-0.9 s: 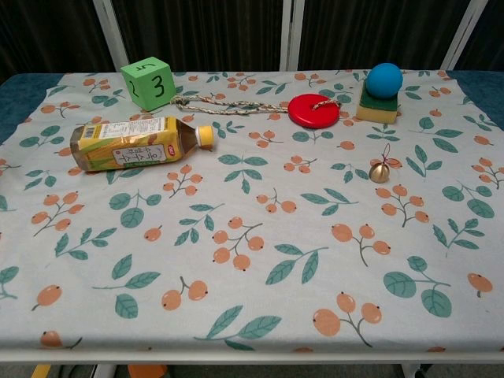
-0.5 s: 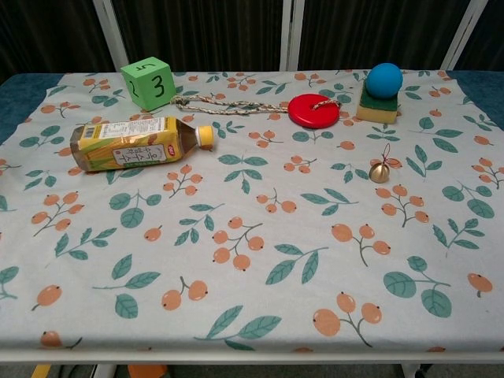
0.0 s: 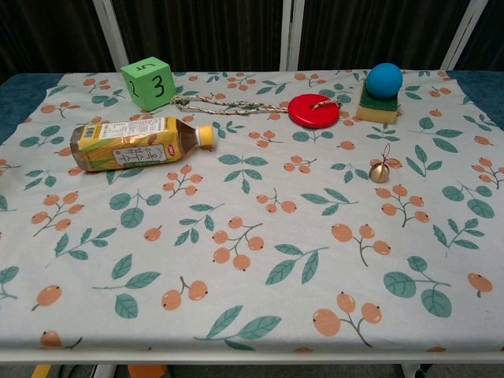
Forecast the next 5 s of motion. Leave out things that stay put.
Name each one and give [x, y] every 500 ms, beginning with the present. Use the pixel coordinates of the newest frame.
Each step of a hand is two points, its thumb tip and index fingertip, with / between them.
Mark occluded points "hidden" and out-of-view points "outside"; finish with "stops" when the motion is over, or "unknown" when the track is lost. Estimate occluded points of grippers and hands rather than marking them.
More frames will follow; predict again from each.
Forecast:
small brass bell with red string: [380, 172] [380, 172] [380, 172] [380, 172] [380, 172] [380, 172] [380, 172] [380, 172] [380, 164] [376, 140] [386, 113]
five-fingered robot hand: outside [479, 166]/[428, 87] [416, 167]/[365, 104] [398, 171]/[357, 133] [392, 171]/[364, 148] [390, 170]/[372, 157] [389, 169]/[380, 159] [388, 168]/[383, 161] [388, 157]/[385, 152] [386, 132]/[384, 125] [397, 104]/[394, 97]

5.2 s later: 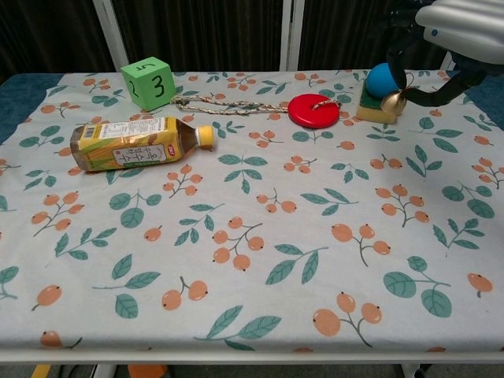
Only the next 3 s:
small brass bell with red string: [394, 103] [404, 87] [406, 87] [414, 134] [416, 162] [411, 174] [412, 176]
five-fingered robot hand: [406, 94]/[402, 87] [417, 77]/[414, 71] [417, 80]/[414, 72] [425, 125]/[422, 119] [426, 154]/[423, 148] [429, 170]/[407, 133] [439, 177]/[391, 94]

